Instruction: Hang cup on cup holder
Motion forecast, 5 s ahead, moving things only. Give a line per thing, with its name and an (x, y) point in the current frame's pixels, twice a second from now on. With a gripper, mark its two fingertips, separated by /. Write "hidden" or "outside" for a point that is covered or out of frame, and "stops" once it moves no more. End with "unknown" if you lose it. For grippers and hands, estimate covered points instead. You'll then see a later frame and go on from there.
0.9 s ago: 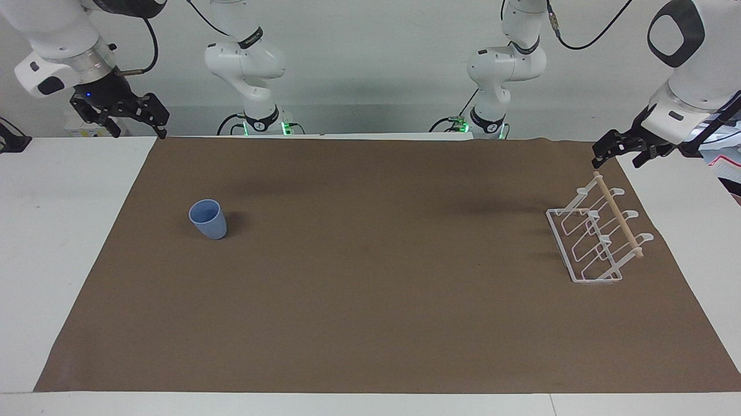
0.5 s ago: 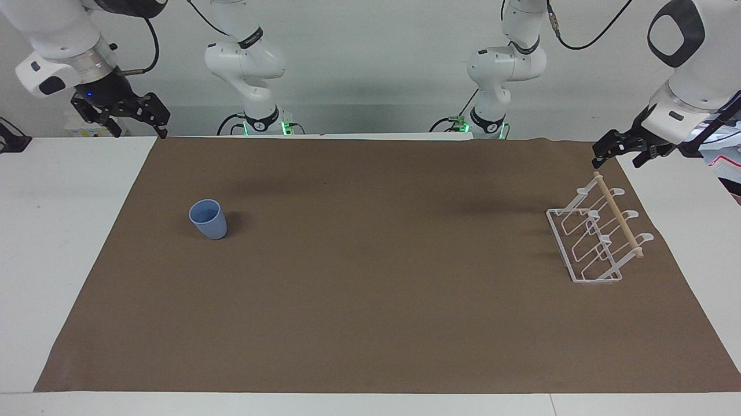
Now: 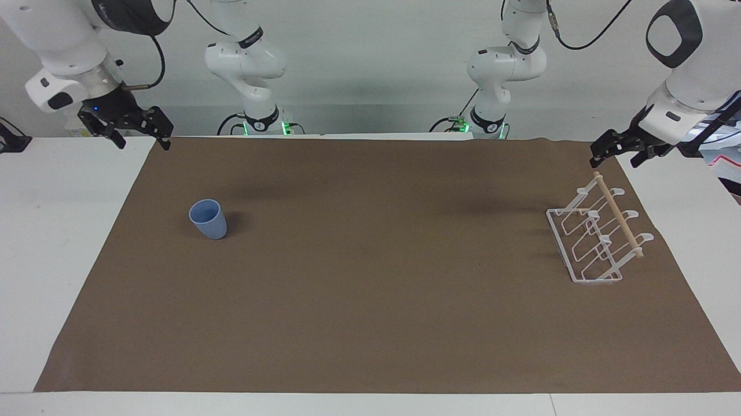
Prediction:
blue plastic cup: (208, 220) (208, 220) (208, 220) (208, 220) (208, 220) (221, 214) (279, 195) (363, 172) (419, 160) (426, 162) (439, 170)
robot's left gripper: (595, 164)/(632, 163) (592, 166)/(629, 163) (589, 168)/(624, 164) (584, 168)/(619, 163) (582, 169)/(615, 162) (570, 175)/(593, 157) (516, 176)/(519, 149) (467, 175)/(458, 142) (426, 175)/(422, 144) (420, 180)/(418, 154) (439, 189)/(438, 164)
robot's right gripper: (125, 144)/(167, 145) (155, 201)/(192, 200) (168, 211)/(203, 205) (172, 217)/(204, 211) (184, 219)/(198, 215) (193, 217)/(195, 216) (268, 199)/(269, 198) (353, 176)/(354, 175) (410, 164)/(412, 163) (411, 165)/(412, 164) (374, 181)/(392, 172)

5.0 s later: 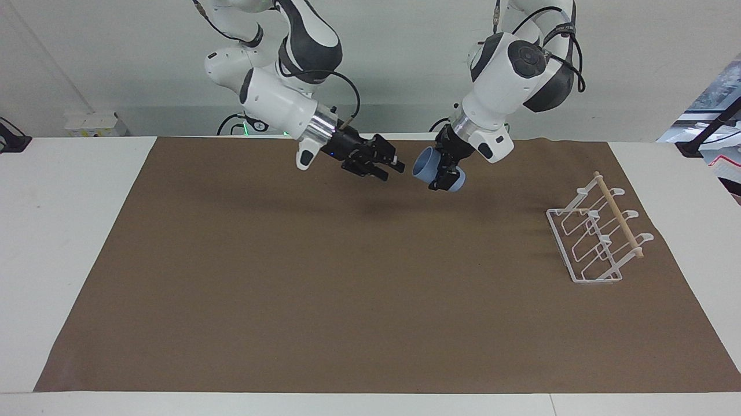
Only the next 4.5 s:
blue plastic cup: (439, 170) (493, 190) (548, 209) (602, 229) (618, 239) (594, 251) stops
robot's left gripper: (439, 189)/(438, 164) (513, 216)/(514, 190) (587, 235)/(581, 206) (641, 242)/(626, 214) (628, 254)/(614, 227) (641, 252)/(619, 223) (660, 211)/(639, 177) (662, 216)/(657, 179) (631, 186)/(649, 156) (593, 154)/(628, 143)
robot's right gripper: (374, 181)/(392, 172) (269, 205)/(298, 199) (269, 205)/(298, 199) (250, 207)/(281, 202) (248, 205)/(280, 201) (248, 205)/(280, 201) (237, 197)/(271, 193) (162, 141)/(188, 143) (147, 147)/(186, 154) (144, 147)/(184, 153)

